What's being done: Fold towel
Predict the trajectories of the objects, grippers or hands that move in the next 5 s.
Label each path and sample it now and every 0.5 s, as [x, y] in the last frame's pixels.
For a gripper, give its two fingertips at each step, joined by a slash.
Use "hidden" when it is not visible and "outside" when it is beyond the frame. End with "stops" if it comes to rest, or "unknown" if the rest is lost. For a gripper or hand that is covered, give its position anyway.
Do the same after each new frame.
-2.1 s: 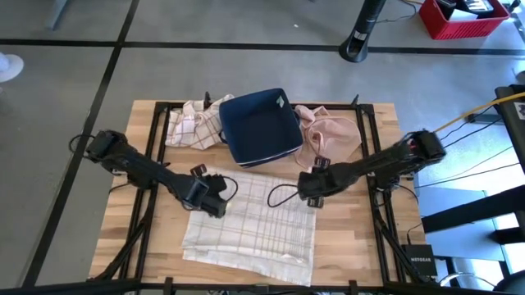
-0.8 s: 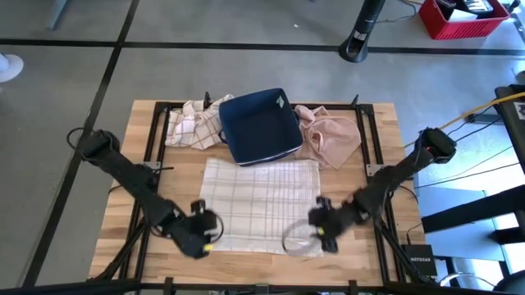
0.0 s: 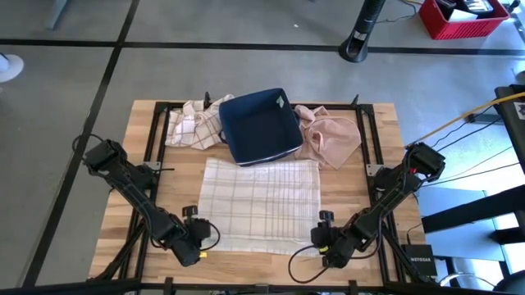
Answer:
white checked towel: [260, 207] [260, 207] [260, 207] [260, 207] [260, 214] [261, 222] [263, 237] [263, 241] [263, 242] [263, 242] [262, 231]
robot's left gripper: [204, 231]/[205, 238] [200, 231]/[201, 239] [200, 234]/[201, 237] [202, 231]/[202, 231] [199, 238]/[199, 238] [199, 258]/[199, 258] [198, 273]/[198, 273] [199, 275]/[199, 276] [200, 274]/[200, 281] [207, 216]/[208, 221] [204, 189]/[205, 194]
robot's right gripper: [312, 246]/[312, 235] [311, 245]/[311, 235] [313, 244]/[312, 237] [315, 232]/[315, 232] [321, 242]/[321, 242] [325, 254]/[325, 254] [329, 262]/[329, 262] [333, 269]/[333, 267] [336, 276]/[335, 266] [312, 234]/[312, 226] [310, 206]/[311, 199]

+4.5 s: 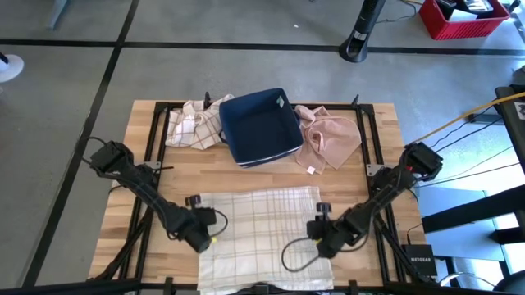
white checked towel: [263, 242] [262, 231] [261, 221] [261, 215] stops
robot's left gripper: [207, 216]/[208, 221] [204, 189]/[205, 194] [213, 216]/[214, 221] [218, 239]/[217, 250] [212, 253]/[212, 263] [211, 251]/[211, 261] [212, 244]/[213, 254] [213, 242]/[214, 252] [214, 246]/[214, 248] [213, 231]/[214, 232] [207, 167]/[207, 167]
robot's right gripper: [312, 234]/[312, 226] [310, 206]/[311, 199] [305, 232]/[304, 224] [308, 245]/[307, 231] [312, 263]/[309, 248] [312, 262]/[311, 247] [313, 258]/[313, 244] [313, 249]/[313, 238] [314, 245]/[314, 244] [313, 228]/[313, 228] [319, 165]/[319, 165]

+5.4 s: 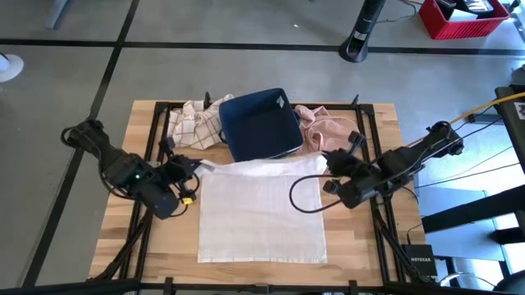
white checked towel: [262, 211] [262, 214] [262, 217] [262, 217] [262, 217] [262, 217] [261, 217] [261, 218] [260, 219] [259, 221] [257, 224]
robot's left gripper: [203, 160]/[203, 160] [201, 172]/[201, 172] [202, 197]/[202, 197] [204, 228]/[204, 228] [204, 243]/[204, 244] [206, 248]/[206, 248] [206, 249]/[206, 255] [216, 236]/[217, 245] [213, 226]/[215, 233] [218, 231]/[219, 239] [213, 215]/[214, 223]
robot's right gripper: [322, 152]/[322, 151] [322, 159]/[322, 159] [323, 190]/[323, 190] [321, 226]/[321, 226] [319, 237]/[319, 237] [321, 247]/[321, 246] [322, 253]/[321, 246] [312, 244]/[311, 234] [311, 239]/[309, 229] [311, 238]/[309, 228] [303, 227]/[302, 218]

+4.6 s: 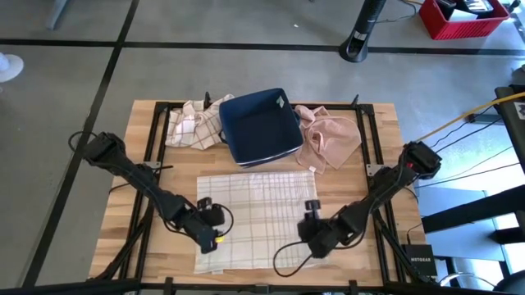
robot's left gripper: [222, 224]/[223, 232] [211, 215]/[213, 223] [217, 222]/[218, 230] [220, 218]/[221, 226] [222, 227]/[223, 235] [235, 220]/[235, 228] [219, 261]/[218, 270] [202, 275]/[203, 283] [201, 268]/[201, 277] [202, 267]/[202, 274] [203, 267]/[203, 267]
robot's right gripper: [300, 232]/[299, 222] [305, 227]/[305, 218] [300, 227]/[299, 217] [299, 230]/[296, 220] [299, 236]/[296, 226] [295, 232]/[294, 222] [314, 268]/[307, 251] [319, 273]/[314, 258] [317, 272]/[313, 257] [314, 264]/[311, 254] [314, 257]/[314, 256]

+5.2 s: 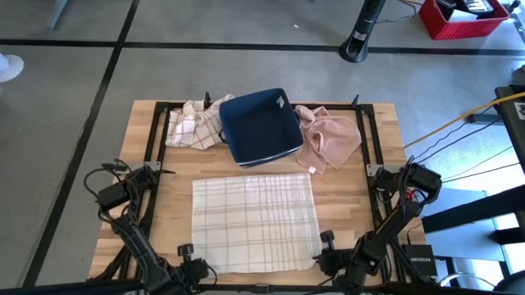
white checked towel: [255, 225] [254, 220] [254, 214] [253, 209] [252, 202] [252, 195] [254, 189] [254, 186] [254, 186] [253, 190] [247, 207]
robot's left gripper: [203, 268]/[203, 268] [201, 274]/[201, 274] [199, 255]/[199, 255] [198, 213]/[198, 213] [202, 208]/[202, 208] [199, 188]/[199, 188] [200, 184]/[200, 185] [198, 182]/[202, 188] [190, 176]/[194, 182] [217, 204]/[219, 210] [208, 229]/[211, 236]
robot's right gripper: [314, 257]/[314, 256] [314, 257]/[314, 257] [316, 237]/[316, 237] [309, 202]/[309, 202] [308, 195]/[308, 195] [308, 172]/[308, 172] [305, 167]/[305, 166] [305, 168]/[308, 159] [304, 173]/[307, 162] [294, 187]/[295, 177] [291, 215]/[292, 203]

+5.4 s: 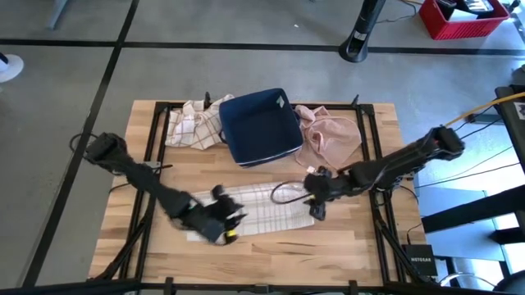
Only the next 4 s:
robot's left gripper: [246, 206]/[248, 213] [267, 202]/[269, 209] [267, 201]/[269, 208] [267, 203]/[268, 209] [274, 205]/[275, 212] [276, 200]/[277, 207] [276, 200]/[277, 206] [261, 204]/[262, 211] [257, 208]/[258, 214]
robot's right gripper: [304, 202]/[306, 191] [310, 203]/[315, 198] [306, 204]/[312, 201] [302, 204]/[305, 201] [301, 201]/[302, 200] [297, 200]/[297, 200] [280, 197]/[280, 197] [278, 198]/[278, 198] [270, 196]/[270, 195]

